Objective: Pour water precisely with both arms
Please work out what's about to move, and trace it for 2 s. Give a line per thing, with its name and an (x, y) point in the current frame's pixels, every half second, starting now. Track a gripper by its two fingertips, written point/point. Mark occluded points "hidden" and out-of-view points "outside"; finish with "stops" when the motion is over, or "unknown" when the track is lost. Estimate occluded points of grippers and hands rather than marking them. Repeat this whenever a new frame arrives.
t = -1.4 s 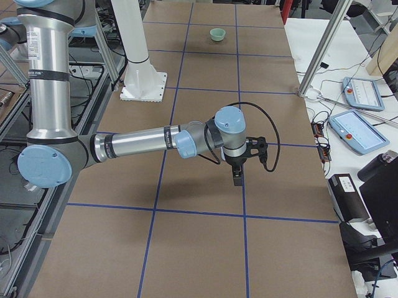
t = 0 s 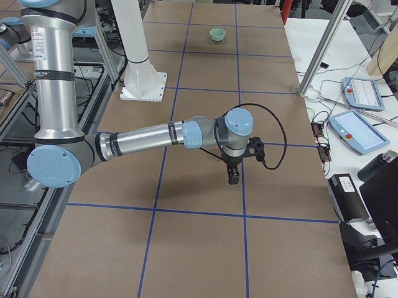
robot's right gripper: (227, 162)/(231, 182) (227, 163)/(231, 183) (221, 167)/(224, 187) stops

